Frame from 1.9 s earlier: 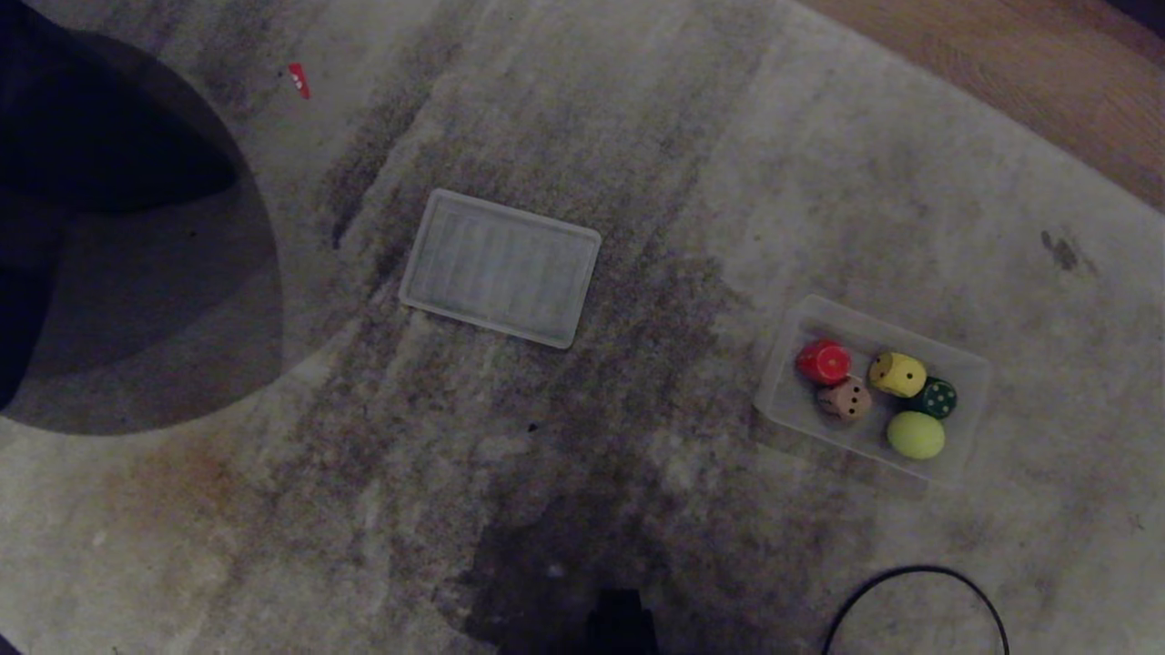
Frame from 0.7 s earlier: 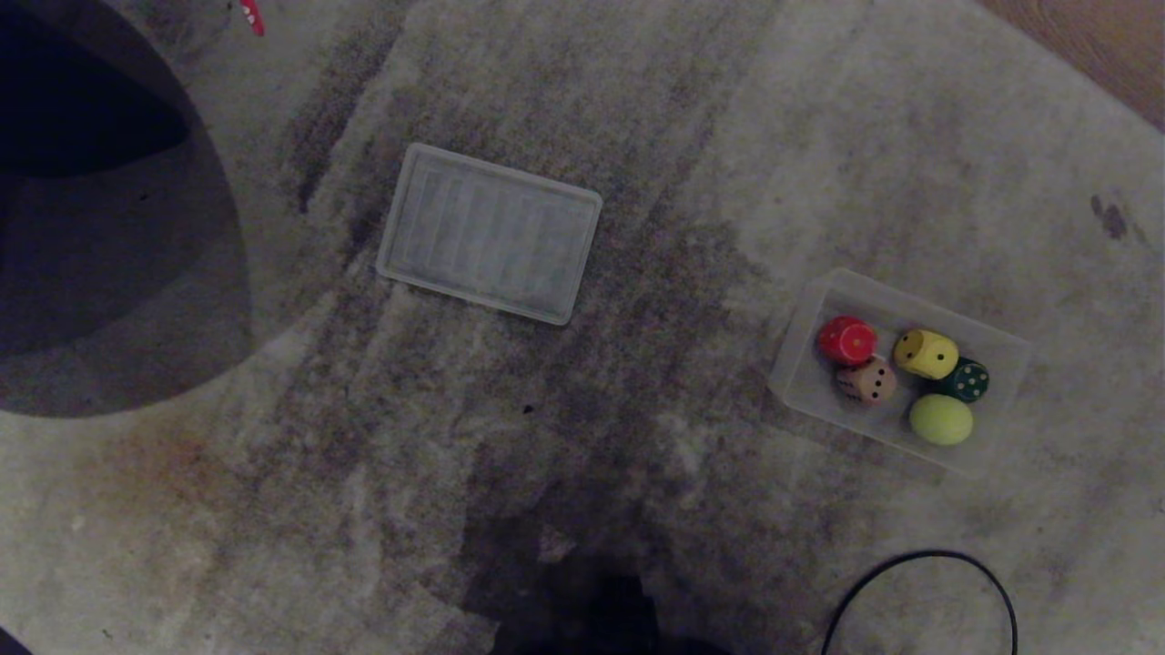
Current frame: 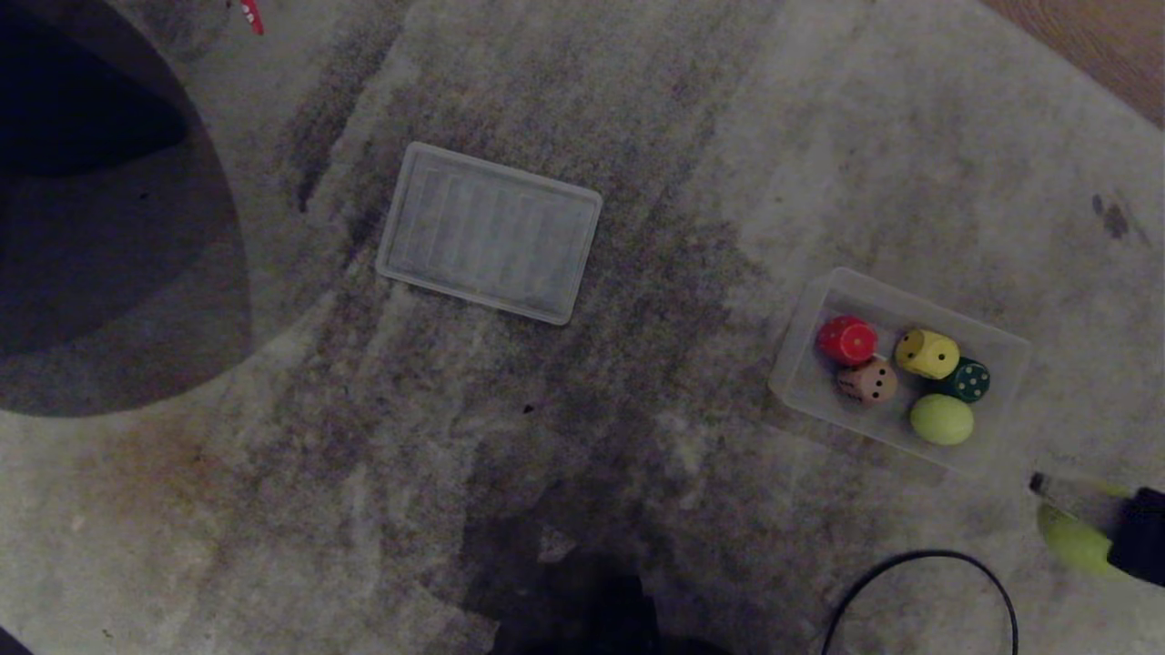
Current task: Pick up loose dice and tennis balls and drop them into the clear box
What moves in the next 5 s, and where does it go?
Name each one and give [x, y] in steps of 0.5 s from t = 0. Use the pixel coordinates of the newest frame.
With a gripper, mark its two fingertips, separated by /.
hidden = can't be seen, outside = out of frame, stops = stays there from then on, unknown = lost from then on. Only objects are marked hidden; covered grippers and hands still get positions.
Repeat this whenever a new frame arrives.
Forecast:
yellow-green tennis ball: [1083, 528] [917, 382] [848, 377] [832, 375] [815, 373] [815, 373] [815, 373] [815, 373] [815, 373] [815, 373] [801, 386]
translucent ribbed plastic lid: [490, 233] [490, 233] [490, 233] [490, 233] [490, 233] [490, 233] [490, 233] [490, 233] [490, 233] [490, 233] [498, 257]
robot's right gripper: [1043, 492]/[1098, 510] [888, 353]/[923, 375] [826, 355]/[855, 377] [817, 367]/[863, 397] [875, 430]/[919, 446] [1043, 554]/[1045, 554] outside outside outside stops

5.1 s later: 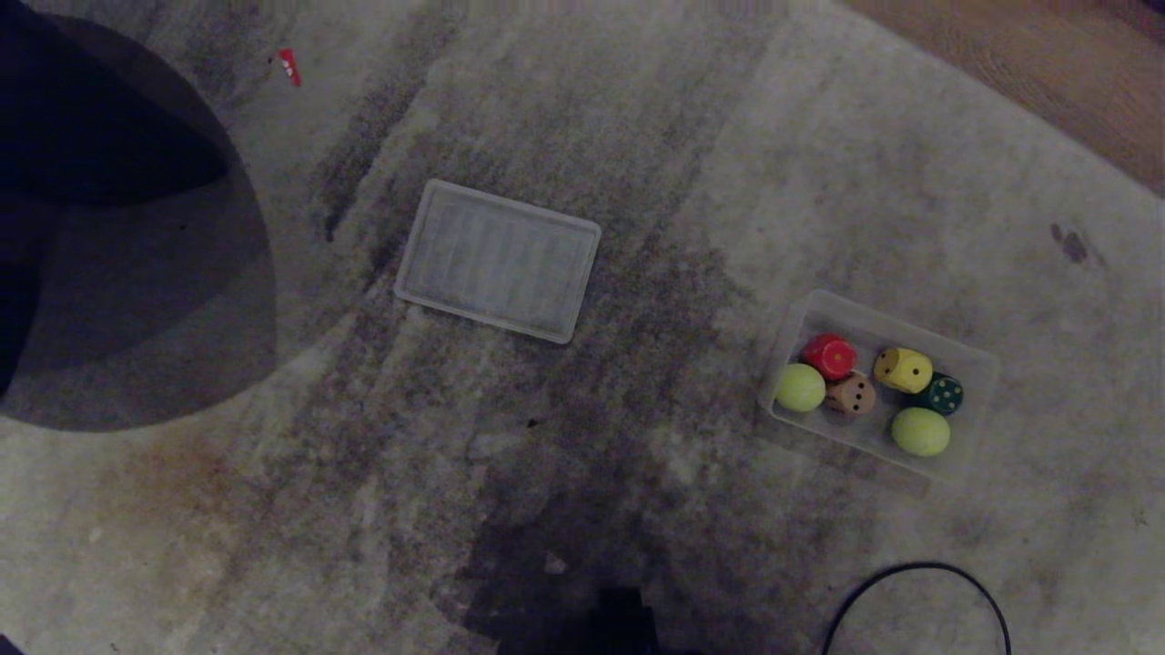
yellow-green tennis ball: [799, 388] [784, 406] [773, 425] [762, 445] [759, 456] [758, 458] [806, 484] [876, 521] [902, 562] [929, 602] [950, 628]
translucent ribbed plastic lid: [499, 260] [507, 291] [513, 320] [519, 348] [522, 361] [522, 363] [574, 360] [648, 356] [675, 376] [701, 396] [722, 406]

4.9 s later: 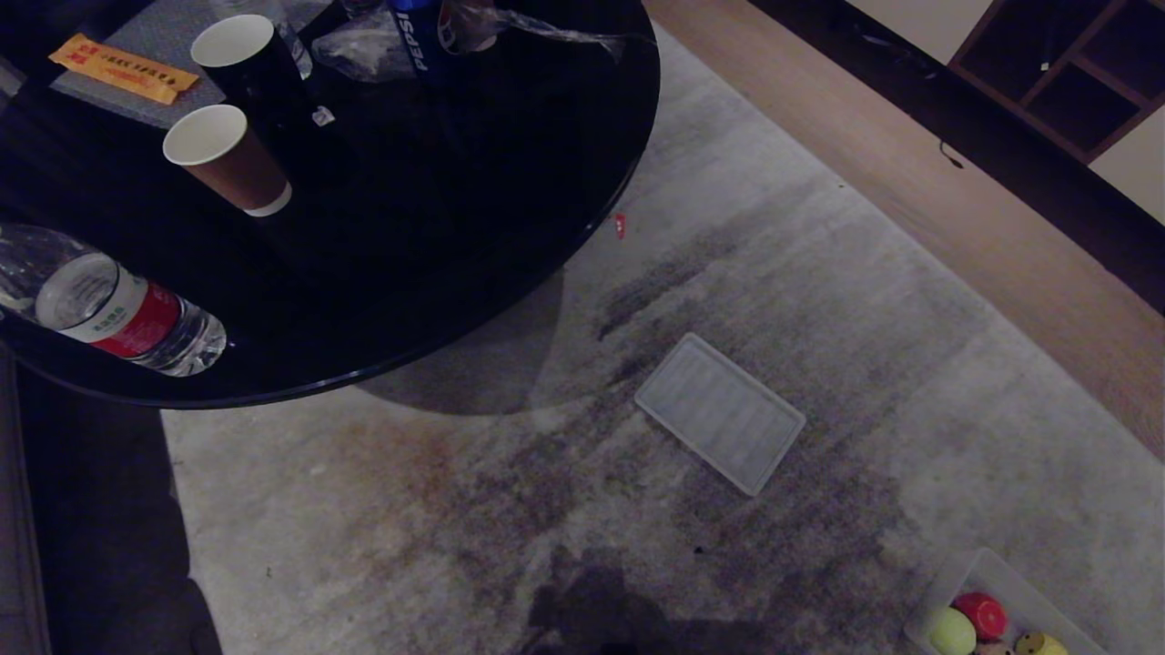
yellow-green tennis ball: [948, 631] [955, 618] [962, 604] [971, 590] [983, 577] [995, 563] stops
translucent ribbed plastic lid: [721, 411] [726, 392] [732, 373] [740, 352] [752, 326] [766, 300] [775, 289] stops
robot's right gripper: outside outside outside outside outside outside outside outside [1025, 436]/[1027, 437] [906, 387]/[908, 388] [850, 379]/[890, 399]

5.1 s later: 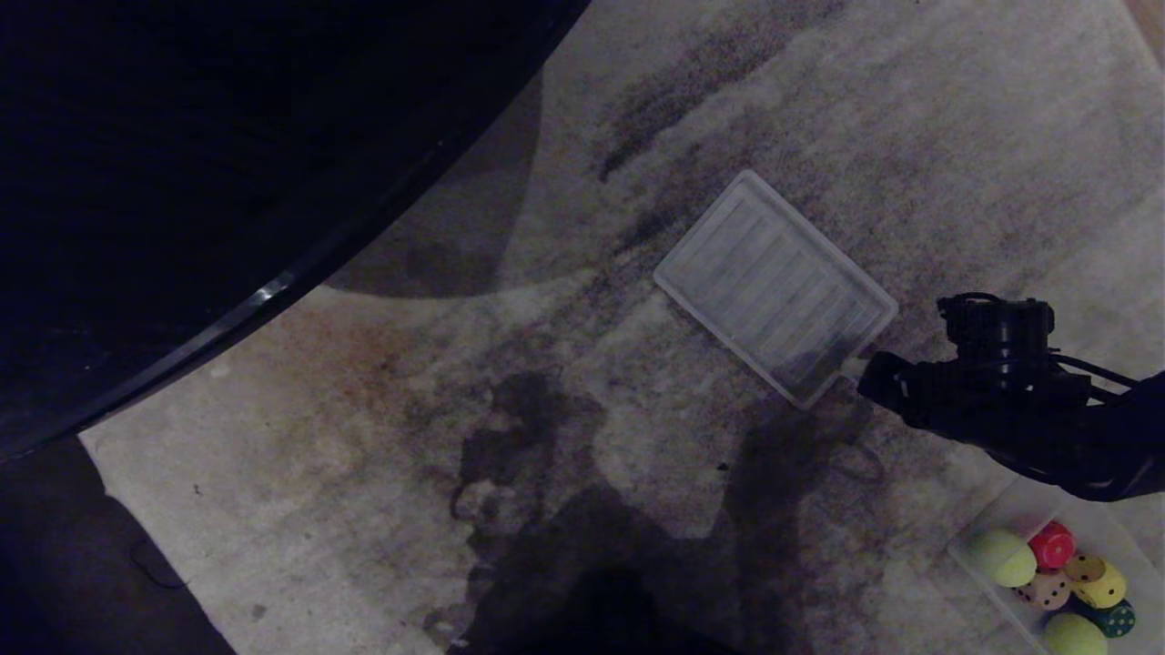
translucent ribbed plastic lid: [775, 289] [775, 290] [774, 291] [775, 305] [803, 324] [882, 404] [983, 519] [1000, 546] [1017, 573] [1027, 595] [1024, 606]
robot's right gripper: [844, 381]/[891, 403] [830, 373]/[890, 402] [836, 382]/[873, 401] [855, 391]/[858, 393] [896, 394]/[900, 395] [1036, 464]/[1042, 465] [1156, 593]/[1162, 594] outside outside outside outside

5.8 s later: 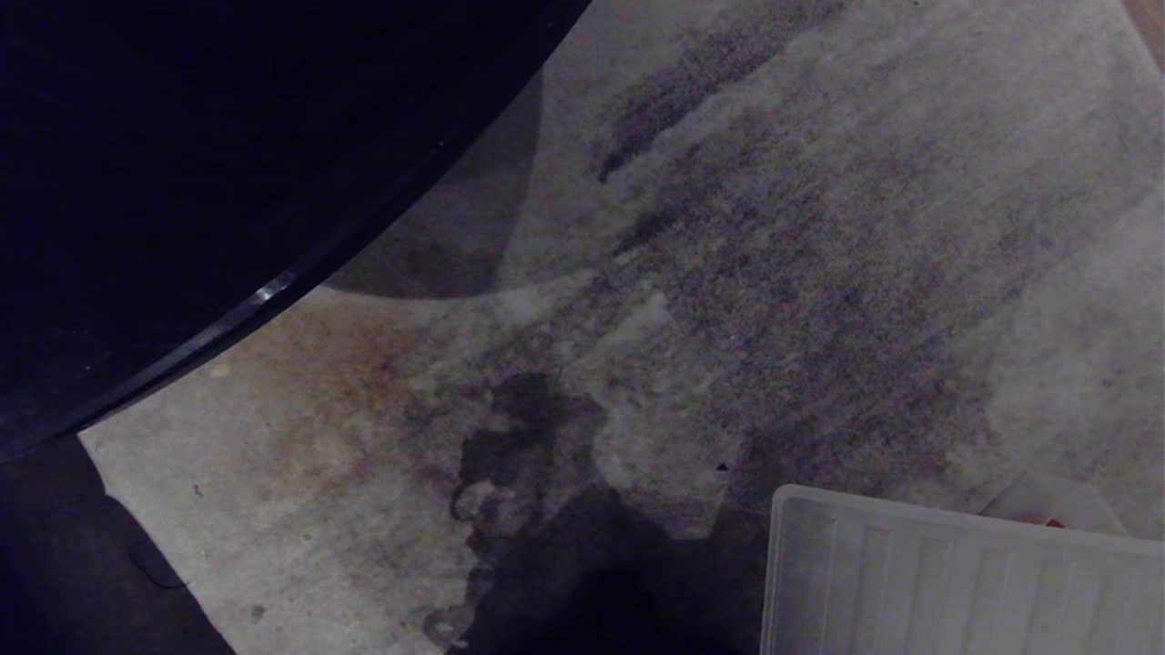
yellow-green tennis ball: hidden hidden [1008, 477] [1011, 431] [991, 397] [884, 335] [795, 297] [786, 295] [786, 295] [745, 287] [697, 279]

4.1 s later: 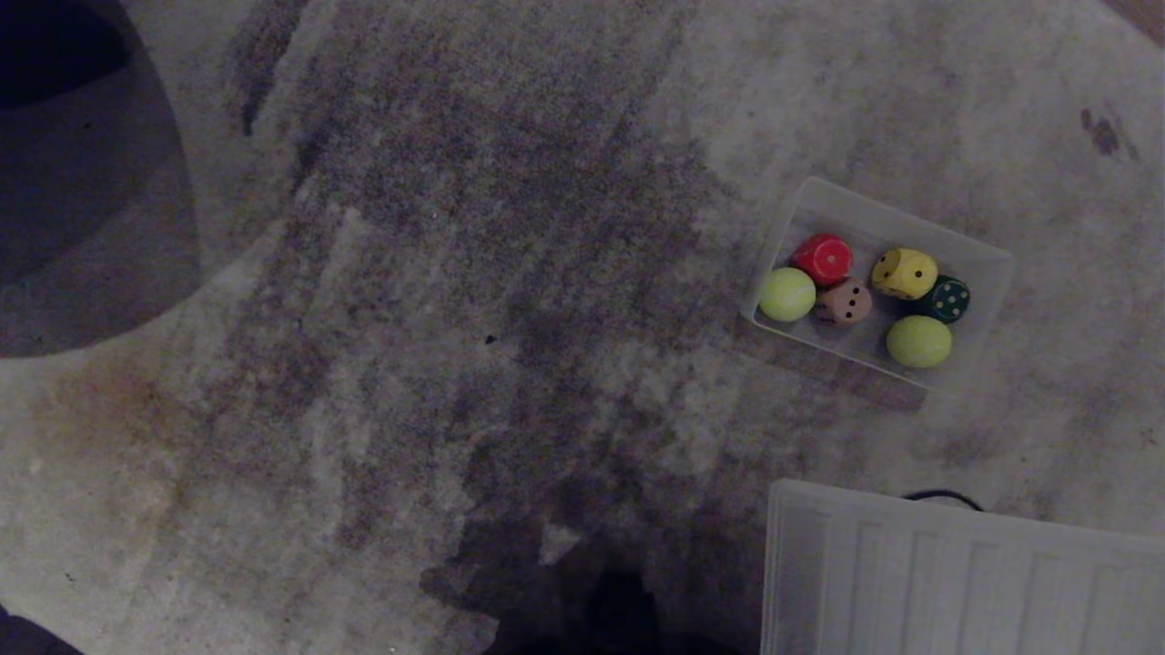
yellow-green tennis ball: [786, 295] [738, 286] [690, 278] [649, 271] [633, 272] [618, 272] [606, 273] stops
translucent ribbed plastic lid: [1019, 624] [1019, 624] [1019, 624] [1019, 619] [1016, 594] [1013, 569] [985, 525] [888, 427] [792, 329] [724, 274] [722, 273]
robot's right gripper: outside outside outside outside outside outside outside [1077, 387]/[1081, 389] [911, 309]/[914, 311] [835, 322]/[837, 322] [838, 307]/[840, 307]

